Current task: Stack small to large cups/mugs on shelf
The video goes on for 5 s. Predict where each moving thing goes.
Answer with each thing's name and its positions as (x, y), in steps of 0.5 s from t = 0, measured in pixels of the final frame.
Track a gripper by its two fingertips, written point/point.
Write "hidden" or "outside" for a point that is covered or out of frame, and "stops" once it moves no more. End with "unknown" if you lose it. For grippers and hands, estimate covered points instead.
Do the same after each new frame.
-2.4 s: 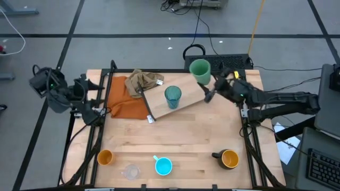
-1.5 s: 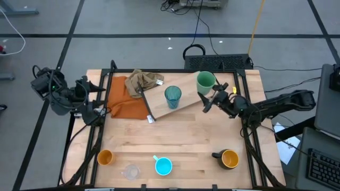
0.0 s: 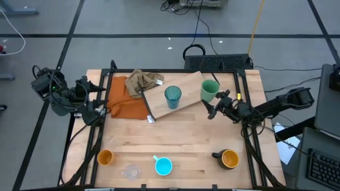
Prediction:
green plastic cup: (209, 91) (200, 91) (195, 92) (195, 92) (196, 91) (204, 93) (216, 96) (229, 99) (227, 99) (225, 88) (228, 84)
robot's right gripper: (201, 99)/(207, 91) (194, 100)/(201, 92) (189, 100)/(197, 92) (190, 99)/(197, 92) (190, 99)/(197, 92) (204, 97)/(213, 90) (217, 101)/(225, 93) (220, 110)/(224, 99) (215, 111)/(220, 99) (214, 96)/(223, 86) (218, 92)/(229, 82)

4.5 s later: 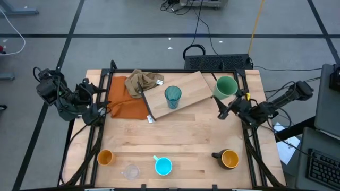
green plastic cup: (225, 88) (228, 84) (232, 74) (232, 58) (223, 63) (209, 74) (202, 82) (197, 87) (193, 90) (190, 91) (189, 92)
robot's right gripper: (214, 96)/(223, 86) (218, 92)/(229, 82) (220, 81)/(231, 72) (222, 61)/(235, 56) (212, 68)/(223, 63) (199, 82)/(209, 76) (194, 89)/(203, 83) (190, 95)/(198, 89) (189, 96)/(198, 91) (184, 98)/(193, 92) (184, 98)/(193, 92)

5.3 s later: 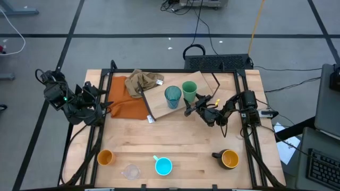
robot's right gripper: (185, 97)/(193, 92) (183, 97)/(192, 92) (184, 97)/(192, 91) (183, 97)/(191, 91) (182, 97)/(191, 91) (182, 98)/(191, 92) (182, 98)/(191, 92) (182, 98)/(190, 91) (182, 97)/(190, 92) (185, 93)/(194, 88) (188, 88)/(198, 82)

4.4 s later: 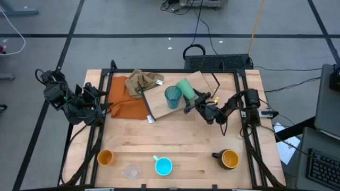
green plastic cup: (186, 89) (187, 92) (187, 95) (188, 97) (187, 98) (185, 101) (182, 106) (179, 109) stops
robot's left gripper: (110, 94)/(114, 104) (110, 94)/(114, 104) (112, 90)/(117, 101) (118, 92)/(121, 105) (120, 92)/(124, 106) (120, 91)/(124, 105) (144, 99)/(146, 113) (160, 104)/(159, 118) (169, 106)/(167, 120) (173, 108)/(171, 121) (174, 105)/(172, 116)
robot's right gripper: (184, 94)/(193, 89) (187, 89)/(196, 83) (191, 91)/(201, 84) (188, 106)/(194, 96) (187, 107)/(194, 96) (187, 107)/(194, 96) (183, 116)/(188, 103) stops

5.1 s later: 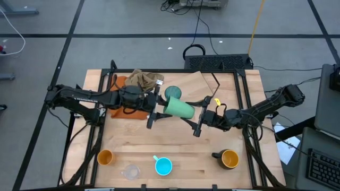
green plastic cup: (178, 108) (179, 107) (180, 103) (179, 99) (181, 103) (184, 109) (186, 115) (183, 117) (179, 117) (177, 118) (176, 120)
robot's left gripper: (174, 106)/(172, 115) (173, 111)/(173, 111) (174, 109)/(174, 109) (173, 106)/(173, 106) (178, 110)/(178, 110) (186, 116)/(186, 116) (186, 122)/(186, 122) (181, 123)/(181, 123) (177, 125)/(177, 125) (175, 127)/(175, 127) (174, 127)/(174, 127)
robot's right gripper: (181, 117)/(186, 104) (182, 117)/(186, 103) (182, 117)/(187, 101) (183, 112)/(191, 95) (204, 99)/(217, 84) (207, 101)/(220, 86) stops

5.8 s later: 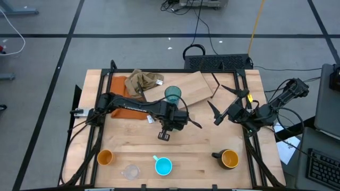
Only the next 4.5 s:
robot's left gripper: (171, 127)/(171, 127) (171, 127)/(171, 128) (171, 127)/(170, 129) (172, 123)/(170, 130) (173, 119)/(171, 127) (170, 110)/(168, 120) (126, 88)/(127, 100) (111, 90)/(112, 99) (120, 104)/(120, 113) (122, 108)/(122, 117)
robot's right gripper: (208, 101)/(221, 86) (208, 100)/(221, 86) (208, 100)/(221, 86) (208, 100)/(221, 86) (208, 100)/(221, 86) (208, 100)/(221, 86) (208, 101)/(221, 86) (207, 101)/(220, 87) (190, 118)/(196, 101) (178, 121)/(182, 106)

